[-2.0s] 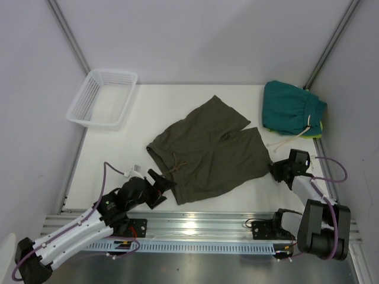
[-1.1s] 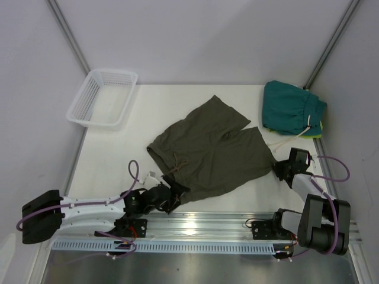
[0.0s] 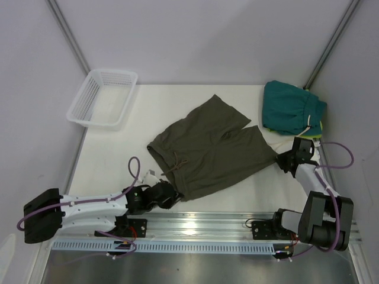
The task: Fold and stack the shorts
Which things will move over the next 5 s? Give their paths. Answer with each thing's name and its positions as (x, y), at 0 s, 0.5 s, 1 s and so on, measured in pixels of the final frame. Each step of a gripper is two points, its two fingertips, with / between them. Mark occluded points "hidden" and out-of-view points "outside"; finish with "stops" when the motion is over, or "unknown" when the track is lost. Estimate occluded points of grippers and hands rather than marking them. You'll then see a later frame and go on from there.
olive green shorts: (210, 149) (216, 150) (221, 150) (221, 148) (219, 147) (216, 146) (216, 142) (213, 140) stops
robot's left gripper: (182, 194)/(182, 194) (185, 181)/(185, 181) (201, 189)/(201, 189) (199, 186)/(199, 186) (185, 177)/(185, 177) (178, 171)/(178, 171) (171, 160)/(171, 160) (165, 157)/(166, 151) (155, 142)/(158, 122) (150, 133)/(167, 122) (153, 161)/(168, 150)
robot's right gripper: (277, 159)/(277, 159) (286, 143)/(286, 143) (303, 136)/(303, 136) (291, 111)/(291, 111) (263, 102)/(263, 102) (250, 101)/(250, 101) (250, 97)/(250, 97) (241, 98)/(242, 99) (236, 85)/(249, 95) (235, 97)/(247, 106) (194, 128)/(194, 128)

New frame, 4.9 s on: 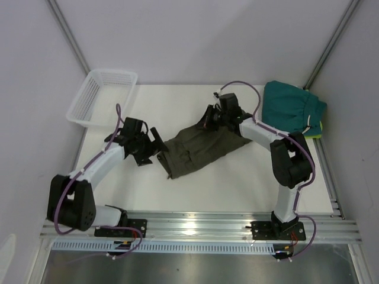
olive green shorts: (211, 139) (211, 139) (211, 139) (212, 139) (213, 139) (213, 139) (213, 140) (212, 141) (212, 141) (209, 142) (200, 139)
robot's left gripper: (152, 161)/(168, 151) (155, 169)/(169, 158) (158, 167)/(171, 157) (159, 166)/(172, 156) (161, 161)/(173, 152) (160, 163)/(173, 154) (166, 161)/(178, 152) (171, 163)/(175, 160) (170, 163)/(172, 162) (165, 157)/(167, 156) (160, 140)/(163, 139)
robot's right gripper: (196, 127)/(196, 127) (183, 143)/(183, 143) (174, 154)/(174, 154) (177, 164)/(177, 164) (178, 159)/(178, 159) (179, 150)/(179, 150) (177, 157)/(177, 157) (176, 158)/(176, 158) (176, 158)/(176, 158) (202, 128)/(202, 128) (206, 151)/(206, 151)

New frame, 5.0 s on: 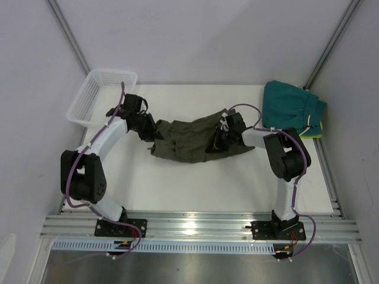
olive green shorts: (200, 139) (188, 157) (188, 158) (185, 157) (185, 156) (186, 156) (186, 156) (188, 154) (190, 154) (194, 154) (197, 153)
robot's left gripper: (160, 140)/(163, 139) (151, 135)/(153, 134) (147, 139)/(149, 138) (147, 139)/(150, 138) (149, 140)/(151, 139) (149, 140)/(151, 139) (155, 142)/(158, 141) (156, 141)/(159, 139) (161, 136)/(164, 135) (175, 134)/(177, 133) (193, 134)/(196, 134)
robot's right gripper: (206, 151)/(206, 151) (183, 169)/(183, 169) (183, 154)/(183, 154) (177, 162)/(177, 162) (180, 155)/(180, 155) (178, 145)/(178, 145) (174, 147)/(174, 147) (211, 123)/(211, 123) (228, 158)/(228, 158) (225, 164)/(225, 164) (220, 163)/(220, 163)

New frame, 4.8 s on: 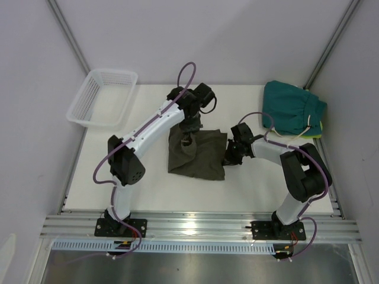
olive green shorts: (197, 153) (198, 153) (200, 153) (200, 153) (200, 153) (198, 151) (196, 150) (195, 148) (209, 129) (218, 116) (207, 126)
robot's left gripper: (189, 133)/(192, 132) (198, 142)/(200, 142) (197, 142)/(218, 144) (175, 134)/(197, 132) (179, 141)/(198, 141) (185, 134)/(202, 131) (185, 137)/(201, 132) (179, 129)/(196, 124) (173, 134)/(191, 130) (170, 137)/(189, 134) (167, 144)/(186, 141)
robot's right gripper: (222, 164)/(222, 164) (220, 163)/(220, 163) (229, 165)/(229, 165) (233, 151)/(240, 155) (218, 148)/(230, 157) (213, 152)/(222, 159) (208, 150)/(215, 157) (209, 155)/(211, 156) (225, 130)/(226, 131) (237, 117)/(238, 118) (214, 139)/(215, 139)

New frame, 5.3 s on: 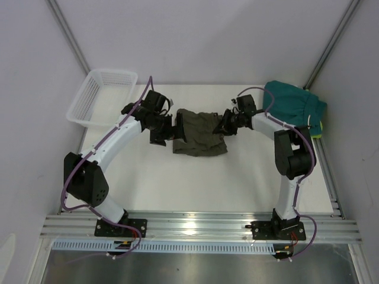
olive green shorts: (200, 133) (241, 95) (284, 98) (292, 99) (292, 107) stops
robot's left gripper: (167, 145)/(186, 142) (166, 144)/(185, 142) (167, 145)/(186, 142) (168, 145)/(187, 143) (169, 146)/(187, 144) (170, 146)/(188, 144) (171, 146)/(190, 145) (173, 145)/(191, 143) (177, 141)/(195, 139) stops
robot's right gripper: (214, 133)/(216, 134) (254, 82)/(255, 83) (302, 94)/(302, 96) (309, 94)/(310, 95) (312, 113)/(313, 114) (314, 111)/(316, 112) (313, 100)/(326, 109) (328, 75)/(337, 82) (284, 97)/(284, 97) (281, 90)/(281, 90) (280, 101)/(280, 101)

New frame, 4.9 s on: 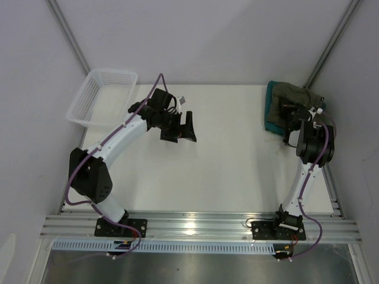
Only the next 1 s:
robot's left gripper: (178, 141)/(196, 140) (178, 137)/(195, 137) (172, 128)/(190, 128)
robot's right gripper: (281, 98)/(281, 98) (281, 94)/(281, 94) (288, 67)/(288, 76)

